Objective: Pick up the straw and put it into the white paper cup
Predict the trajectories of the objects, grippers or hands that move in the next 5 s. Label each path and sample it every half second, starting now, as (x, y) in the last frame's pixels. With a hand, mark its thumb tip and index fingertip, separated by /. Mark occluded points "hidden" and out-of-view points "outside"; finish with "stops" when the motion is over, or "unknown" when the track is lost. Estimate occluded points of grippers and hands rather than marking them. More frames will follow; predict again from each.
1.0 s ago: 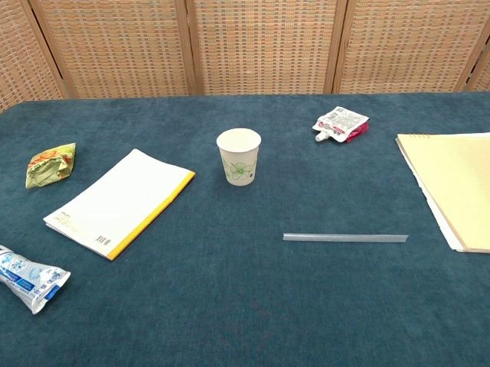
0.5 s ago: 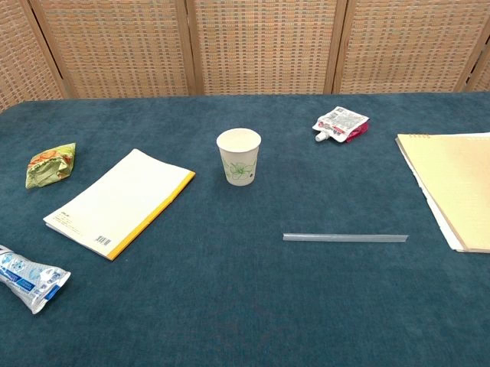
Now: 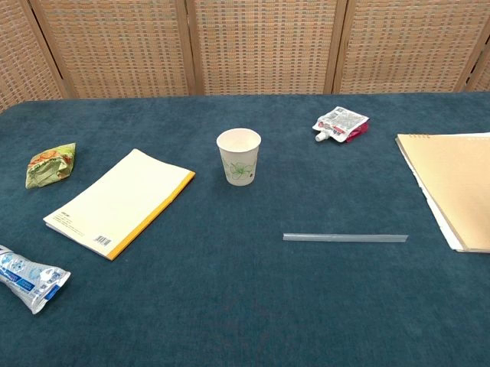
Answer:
clear plastic straw: (345, 238) (345, 238) (345, 238) (345, 238) (345, 238) (345, 238) (346, 238) (347, 239) (344, 190) (339, 85) (320, 39)
five-fingered robot hand: outside (418, 198)/(400, 136) (339, 212)/(340, 179) (328, 224)/(331, 203) (320, 238)/(323, 218) (323, 240)/(328, 224) (327, 242)/(332, 231) (327, 240)/(333, 232) (323, 188)/(330, 181) (325, 68)/(332, 66) (309, 14)/(317, 16)

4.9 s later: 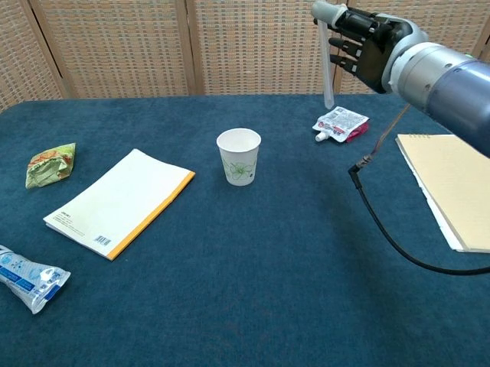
clear plastic straw: (324, 34) (304, 58) (289, 64) (270, 64) (249, 63) (236, 69) (231, 76) (234, 81) (232, 86) (232, 120) (232, 127)
five-fingered robot hand: (313, 8)/(321, 11) (295, 37)/(303, 37) (279, 45)/(288, 46) (261, 47)/(270, 48) (240, 47)/(249, 48) (228, 52)/(236, 53) (222, 59)/(230, 60) (225, 63)/(233, 65) (223, 70)/(231, 70) (230, 75)/(237, 74) (268, 57)/(276, 50)

